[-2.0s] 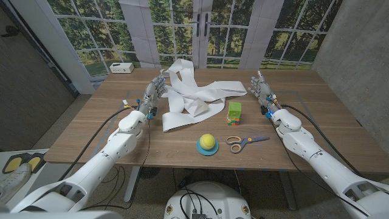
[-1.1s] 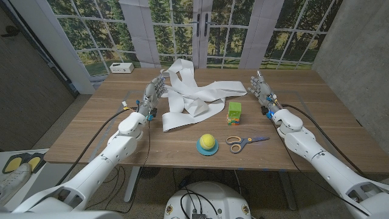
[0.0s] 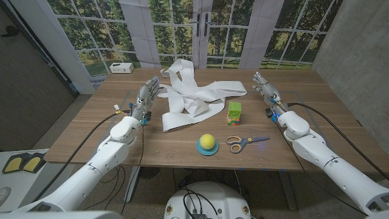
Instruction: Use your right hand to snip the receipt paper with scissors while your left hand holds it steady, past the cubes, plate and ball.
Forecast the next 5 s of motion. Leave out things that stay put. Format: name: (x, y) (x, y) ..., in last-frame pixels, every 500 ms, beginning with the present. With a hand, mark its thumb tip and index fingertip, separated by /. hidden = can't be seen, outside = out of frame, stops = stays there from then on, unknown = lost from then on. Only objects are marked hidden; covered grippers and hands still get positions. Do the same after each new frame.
left robot hand: (155, 77)/(158, 79) (155, 78)/(158, 80) (156, 79)/(159, 81) (158, 81)/(161, 83) (159, 83)/(162, 85) stops
right robot hand: (257, 72)/(254, 75) (257, 75)/(255, 76) (253, 77)/(255, 74) (252, 81)/(256, 75) (250, 87)/(256, 77) (248, 93)/(255, 79) (248, 96)/(254, 81) (248, 99)/(254, 82) (248, 103)/(252, 84) (248, 105)/(251, 87) (247, 108)/(250, 90)

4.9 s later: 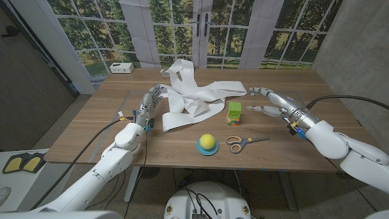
right robot hand: (247, 108)/(250, 89) (246, 111)/(249, 92) (245, 115)/(247, 96) (246, 118)/(247, 100) (247, 120)/(247, 104) (249, 123)/(247, 108) (251, 126)/(247, 110) (251, 128)/(247, 113) (250, 131)/(247, 115) (250, 133)/(246, 117) (250, 135)/(245, 120)

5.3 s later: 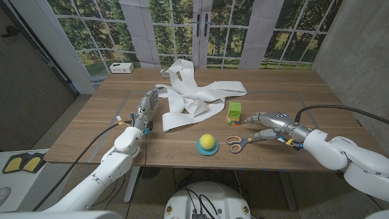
right robot hand: (250, 136)/(244, 121) (250, 137)/(244, 122) (249, 138)/(243, 123) (249, 139)/(243, 124) (250, 141)/(243, 124) (251, 142)/(243, 125) (251, 143)/(243, 126) (251, 144)/(243, 126) (251, 144)/(242, 126) (250, 144)/(241, 127) (249, 146)/(239, 128)

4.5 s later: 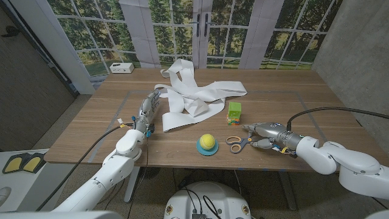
blue and orange scissors: (244, 143) (244, 143) (243, 144) (244, 145) (245, 146) (247, 143) (249, 138) (250, 133) (250, 127) (250, 124) (250, 119)
right robot hand: (250, 144)/(241, 127) (249, 146)/(239, 128) (248, 148)/(237, 130) (248, 149)/(237, 131) (250, 149)/(238, 132) (252, 146)/(240, 130) (254, 141)/(242, 124) (255, 137)/(244, 118) (255, 132)/(244, 113) (255, 128)/(244, 108) (255, 125)/(245, 104)

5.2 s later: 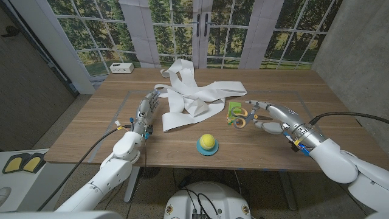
blue and orange scissors: (250, 117) (248, 114) (247, 111) (244, 108) (242, 105) (240, 104) (238, 103) (238, 103) (238, 104) (239, 104) (242, 103)
right robot hand: (255, 123)/(245, 102) (252, 119)/(244, 98) (250, 115)/(244, 93) (247, 111)/(242, 90) (243, 109)/(241, 87) (242, 108)/(240, 86) (241, 107)/(237, 87) (241, 107)/(236, 91) (242, 107)/(234, 96) (243, 107)/(236, 98) (247, 105)/(238, 98)

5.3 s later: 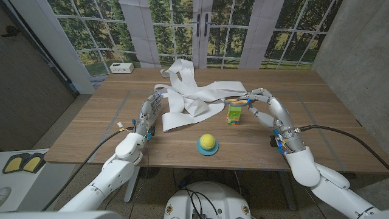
blue and orange scissors: (244, 102) (243, 102) (241, 103) (240, 102) (239, 103) (237, 104) (236, 105) (236, 104) (235, 104) stops
left robot hand: (161, 94)/(162, 93) (161, 95)/(163, 94) (162, 96)/(163, 94) (161, 96)/(162, 94) (161, 96)/(162, 95) (161, 94)/(163, 93) (163, 92)/(164, 90) (165, 90)/(167, 88) (167, 90)/(169, 87) (169, 90)/(172, 84) (171, 89)/(173, 83)
right robot hand: (249, 105)/(240, 97) (249, 105)/(240, 98) (248, 105)/(239, 99) (248, 105)/(238, 99) (246, 106)/(238, 100) (245, 106)/(236, 100) (244, 106)/(235, 100) (244, 105)/(234, 99) (243, 103)/(231, 99) (241, 102)/(228, 98) (241, 101)/(226, 98)

